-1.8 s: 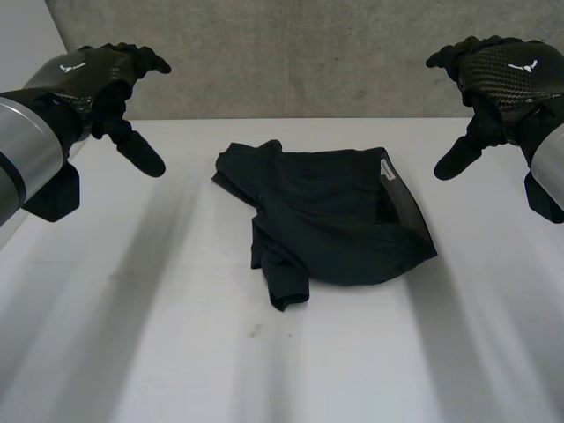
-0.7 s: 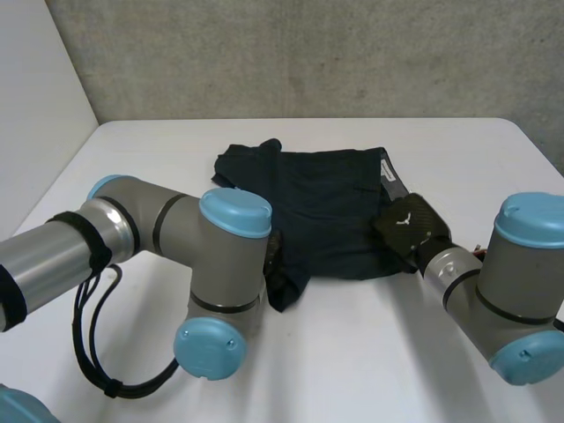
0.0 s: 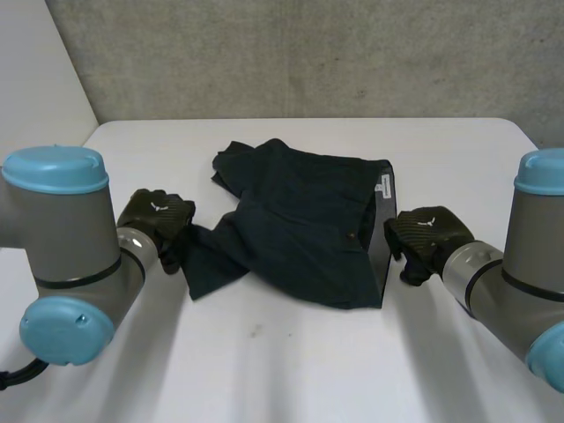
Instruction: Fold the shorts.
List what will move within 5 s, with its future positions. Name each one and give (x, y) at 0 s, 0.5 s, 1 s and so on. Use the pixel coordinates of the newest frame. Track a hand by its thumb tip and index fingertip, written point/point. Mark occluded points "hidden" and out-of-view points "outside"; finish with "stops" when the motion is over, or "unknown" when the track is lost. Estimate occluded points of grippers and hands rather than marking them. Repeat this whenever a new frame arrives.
dark green shorts: (299, 224) (295, 225) (296, 226) (290, 216) (293, 220) (295, 224) (294, 229) (285, 235) (277, 242) (272, 240) (269, 235)
left robot hand: (173, 269)/(191, 221) (184, 263)/(192, 209) (192, 297)/(203, 256) (190, 283)/(200, 249) (188, 291)/(198, 249) (186, 298)/(195, 249) (183, 302)/(193, 250) (179, 298)/(192, 253) (176, 295)/(191, 256) (164, 272)/(179, 237) (149, 244)/(163, 213)
right robot hand: (407, 278)/(395, 255) (355, 316)/(347, 266) (358, 310)/(345, 277) (374, 252)/(357, 220) (392, 252)/(374, 220) (410, 251)/(391, 219) (420, 255)/(401, 222) (418, 264)/(400, 230) (416, 273)/(399, 239) (382, 294)/(365, 260) (340, 317)/(322, 285)

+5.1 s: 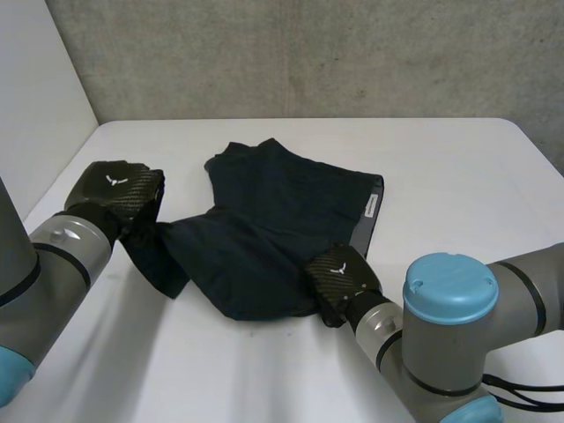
dark green shorts: (269, 234) (284, 247) (298, 257) (285, 166) (273, 134) (290, 236) (284, 242) (283, 234) (283, 241) (289, 278) (296, 92)
left robot hand: (146, 238)/(159, 208) (163, 263)/(177, 234) (182, 275)/(197, 247) (173, 99)/(184, 70) (134, 126)/(141, 108) (154, 297)/(174, 263) (165, 326)/(184, 289) (153, 309)/(171, 273) (130, 281)/(148, 245) (165, 280)/(182, 248) outside
right robot hand: (331, 322)/(314, 290) (371, 306)/(348, 277) (400, 293)/(372, 266) (375, 101)/(358, 71) (375, 144)/(356, 106) (388, 329)/(360, 293) (389, 325)/(363, 290) (395, 306)/(369, 270) (413, 291)/(384, 255) (417, 291)/(390, 260) outside

